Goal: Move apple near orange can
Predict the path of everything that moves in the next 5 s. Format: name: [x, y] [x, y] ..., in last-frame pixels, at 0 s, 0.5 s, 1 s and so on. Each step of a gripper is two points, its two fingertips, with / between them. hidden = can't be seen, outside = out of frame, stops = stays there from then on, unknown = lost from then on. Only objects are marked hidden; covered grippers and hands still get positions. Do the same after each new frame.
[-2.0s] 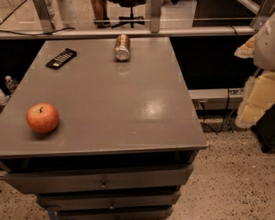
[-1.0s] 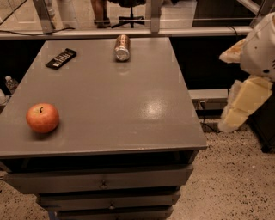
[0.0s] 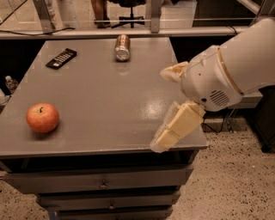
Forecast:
red apple: [43, 118] [43, 118] [43, 118] [43, 118] [43, 118] [43, 118] [43, 118] [42, 118] [41, 117] [50, 115] [64, 112]
robot gripper: [154, 148]/[161, 73] [148, 149]/[157, 76] [128, 151]/[145, 84] [97, 145]/[121, 85] [68, 139]/[97, 83] [43, 141]/[74, 86] [27, 143]/[59, 89] [22, 141]/[50, 93] [21, 132]/[41, 100] [32, 127]/[48, 99] [46, 123]/[61, 97]

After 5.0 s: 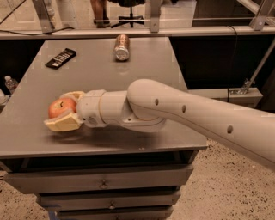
red apple: [64, 112] [96, 101] [113, 98] [119, 88] [131, 70] [148, 55] [159, 46] [159, 44] [155, 47] [149, 51] [141, 52]
robot gripper: [46, 123]/[61, 97] [78, 110]/[94, 87] [95, 104]/[110, 83] [101, 95]/[117, 74] [114, 77]/[129, 55] [131, 62]/[146, 41] [145, 51]/[158, 34] [145, 49]/[157, 33] [143, 51]/[154, 36] [138, 55]/[148, 41] [129, 55]/[140, 41]

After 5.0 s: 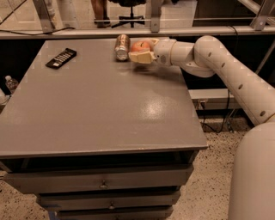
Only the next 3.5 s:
robot gripper: [129, 55]/[140, 41] [129, 55]/[140, 42] [128, 56]/[140, 42] [128, 58]/[143, 42] [128, 63]/[149, 41] [130, 65]/[156, 39] [139, 64]/[166, 34] [149, 58]/[179, 24]

